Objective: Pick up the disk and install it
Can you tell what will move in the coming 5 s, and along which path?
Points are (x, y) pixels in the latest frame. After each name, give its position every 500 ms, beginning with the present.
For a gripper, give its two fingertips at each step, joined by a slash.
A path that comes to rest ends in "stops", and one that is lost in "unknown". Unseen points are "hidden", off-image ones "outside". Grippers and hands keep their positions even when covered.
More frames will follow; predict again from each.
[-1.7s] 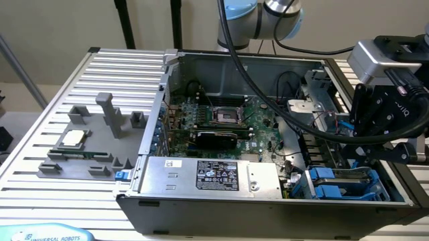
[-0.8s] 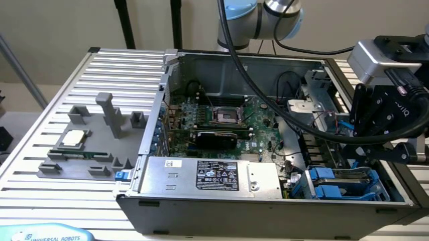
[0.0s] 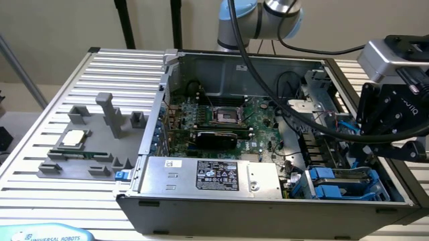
black two-finger gripper: (349, 145)/(356, 153) (353, 140)/(358, 147) (357, 140)/(362, 147) (361, 144)/(367, 150) (354, 146)/(360, 152) (347, 146)/(353, 153) (345, 146)/(350, 153) (343, 147)/(349, 155) (340, 145)/(347, 155) stops

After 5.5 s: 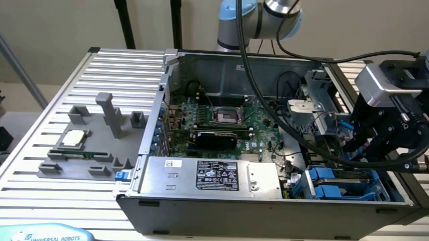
black two-finger gripper: (344, 148)/(351, 161) (351, 151)/(358, 165) (356, 154)/(362, 168) (357, 155)/(362, 169) (357, 156)/(362, 170) (357, 158)/(362, 171) (356, 159)/(362, 172) stops

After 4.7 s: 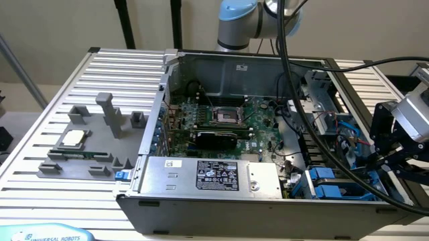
black two-finger gripper: (357, 161)/(361, 172) (355, 161)/(359, 172) (352, 161)/(356, 171) (350, 161)/(354, 171) (348, 161)/(352, 170) (345, 161)/(349, 170) (344, 162)/(348, 171) stops

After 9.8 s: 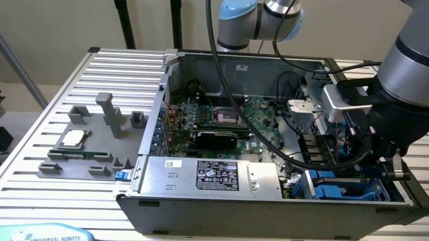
black two-finger gripper: (339, 160)/(343, 171) (339, 160)/(343, 171) (338, 161)/(343, 171) (338, 161)/(343, 171) (339, 160)/(344, 170) (343, 157)/(348, 168) (348, 153)/(352, 163) (349, 151)/(353, 161) (344, 151)/(348, 161) (342, 152)/(346, 162) (341, 152)/(345, 163)

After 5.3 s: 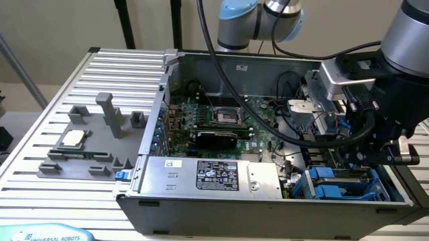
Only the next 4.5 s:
black two-finger gripper: (341, 153)/(345, 163) (340, 153)/(344, 164) (339, 154)/(343, 164) (336, 154)/(340, 165) (334, 156)/(338, 167) (333, 158)/(337, 169) (332, 159)/(336, 170) stops

